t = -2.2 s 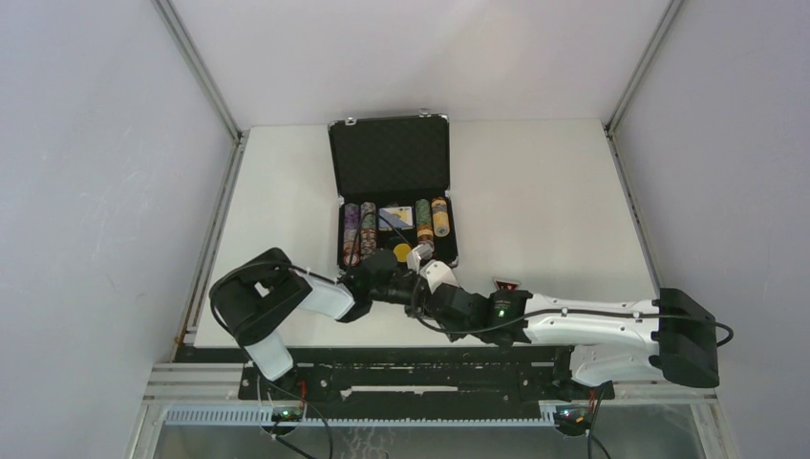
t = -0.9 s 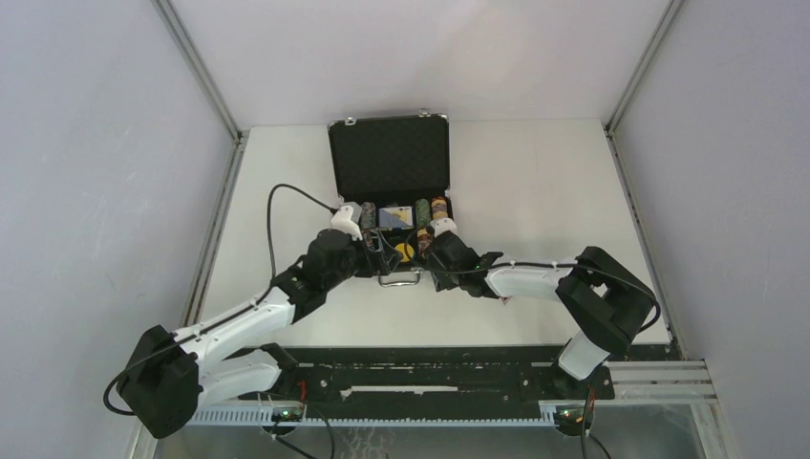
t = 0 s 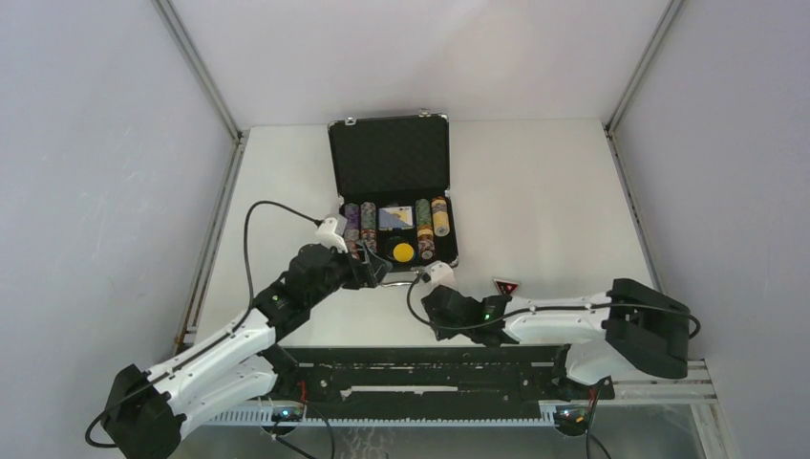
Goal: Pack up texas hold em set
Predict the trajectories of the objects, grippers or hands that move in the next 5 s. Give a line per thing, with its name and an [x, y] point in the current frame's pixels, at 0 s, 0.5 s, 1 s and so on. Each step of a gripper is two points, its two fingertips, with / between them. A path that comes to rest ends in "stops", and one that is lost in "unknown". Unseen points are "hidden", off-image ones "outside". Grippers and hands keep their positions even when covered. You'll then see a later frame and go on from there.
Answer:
robot's left gripper: [366, 263]/[390, 263] [364, 262]/[388, 263] [363, 265]/[387, 265] [362, 269]/[386, 270] [363, 278]/[386, 279] [360, 285]/[382, 285] stops
robot's right gripper: [432, 325]/[443, 319] [459, 314]/[459, 314] [448, 326]/[448, 326] [442, 332]/[451, 328] [443, 323]/[443, 323] [442, 326]/[442, 326] [440, 330]/[440, 330] [439, 328]/[442, 326] [427, 339]/[449, 316] [423, 353]/[440, 325] [427, 353]/[440, 330]

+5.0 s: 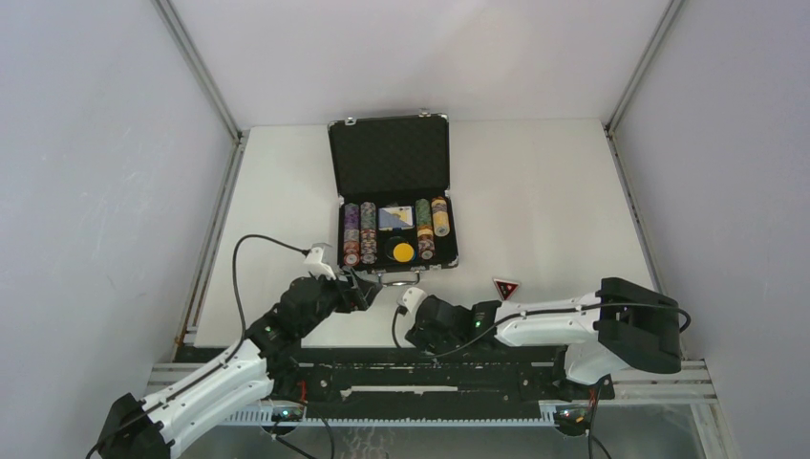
robot's left gripper: [357, 284]/[380, 284] [357, 285]/[380, 284] [357, 285]/[380, 285] [358, 285]/[380, 284] [358, 285]/[381, 285] [367, 296]/[388, 297] [400, 317]/[413, 314] [412, 315]/[422, 311] [424, 317]/[434, 313] [432, 320]/[439, 317] [437, 321]/[442, 318]
robot's right gripper: [427, 353]/[440, 330] [426, 350]/[439, 330] [426, 349]/[438, 331] [428, 347]/[437, 333] [427, 345]/[437, 332] [429, 335]/[439, 323] [430, 326]/[440, 314] stops

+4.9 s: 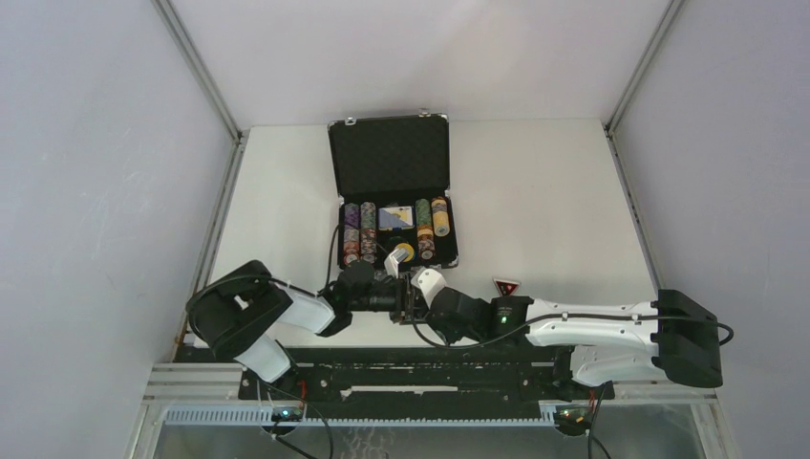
robot's left gripper: [436, 321]/[441, 318] [443, 326]/[443, 326] [441, 315]/[441, 315] [435, 234]/[435, 234] [442, 227]/[442, 227] [448, 224]/[448, 224] [447, 234]/[447, 234] [444, 234]/[444, 234] stops
robot's right gripper: [435, 327]/[445, 314] [438, 329]/[448, 317] [441, 322]/[459, 302] [470, 271]/[494, 262] [469, 270]/[492, 264] [468, 271]/[489, 266] stops

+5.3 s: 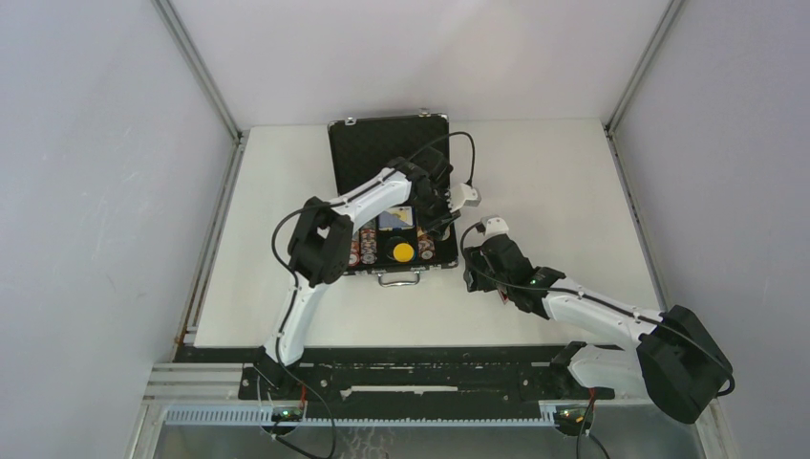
robot's left gripper: [439, 232]/[440, 238] [437, 222]/[438, 229] [432, 182]/[437, 192] [403, 189]/[422, 201] [383, 214]/[403, 224] [386, 217]/[406, 226] [384, 217]/[405, 226] stops
robot's right gripper: [465, 276]/[485, 271] [465, 276]/[485, 271] [483, 265]/[508, 266] [509, 277]/[518, 279] [511, 301]/[511, 301] [502, 294]/[502, 294] [495, 288]/[495, 288] [493, 275]/[520, 282] [499, 277]/[529, 286] [500, 263]/[533, 278] [488, 268]/[519, 284]

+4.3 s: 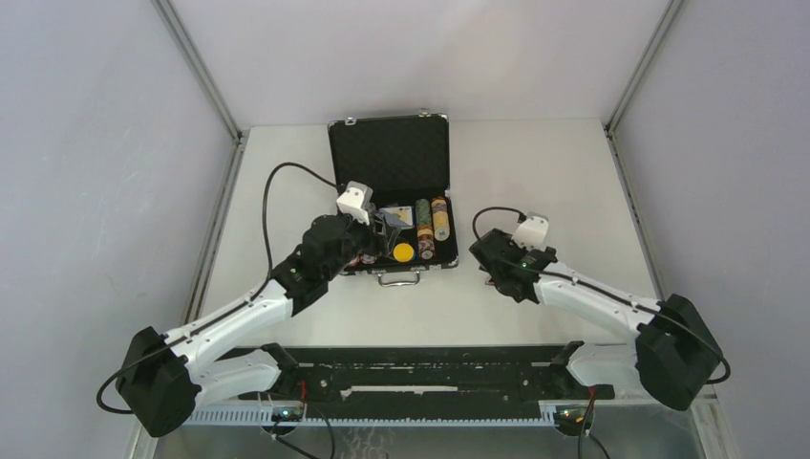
red triangular all-in marker: [497, 280] [497, 280] [497, 280] [497, 280] [497, 278] [494, 269] hidden hidden hidden [386, 226] [386, 226]
robot's left gripper: [378, 219]/[400, 226] [379, 220]/[400, 226] [380, 220]/[400, 227] [381, 221]/[401, 228] [381, 222]/[402, 228] [381, 222]/[402, 228] [367, 221]/[389, 224] [342, 228]/[363, 225] [339, 232]/[361, 229] [341, 231]/[362, 228] [331, 228]/[355, 223]
robot's right gripper: [498, 259]/[533, 273] [491, 268]/[523, 284] [489, 272]/[518, 288] [491, 274]/[516, 287] [493, 274]/[515, 286] [491, 264]/[513, 275] [446, 235]/[470, 241] [393, 223]/[418, 223] [371, 220]/[403, 218] [410, 213]/[411, 213] [434, 160]/[456, 160]

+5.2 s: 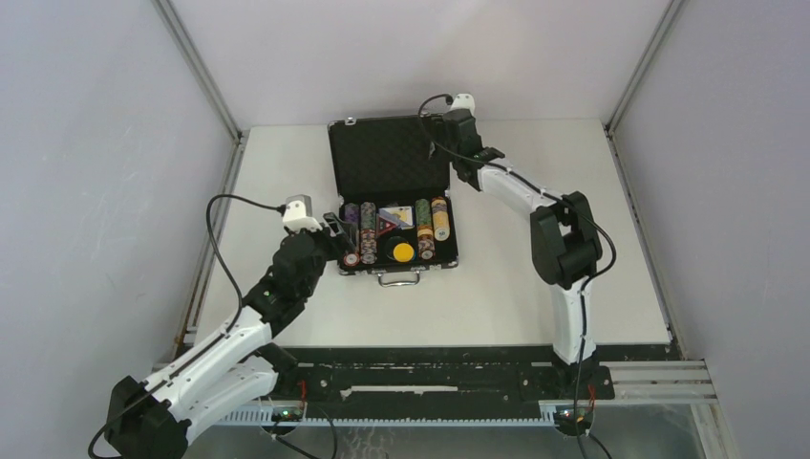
black poker case: [394, 194] [394, 194] [394, 221] [395, 233] stops
robot's left gripper: [329, 227]/[354, 222] [329, 228]/[353, 223] [327, 230]/[350, 225] [324, 232]/[344, 227] [341, 270]/[356, 268] [339, 265]/[354, 263] [336, 270]/[350, 266] [335, 271]/[350, 267] [335, 271]/[350, 266] [335, 269]/[350, 265] [349, 264]/[362, 263]
robot's right gripper: [432, 144]/[453, 143] [446, 144]/[446, 144] [439, 179]/[457, 176] [434, 289]/[450, 282] [431, 255]/[431, 255] [381, 274]/[403, 265] [386, 278]/[412, 279] [387, 260]/[409, 263] [390, 256]/[411, 263] [392, 251]/[410, 259] [388, 251]/[408, 257]

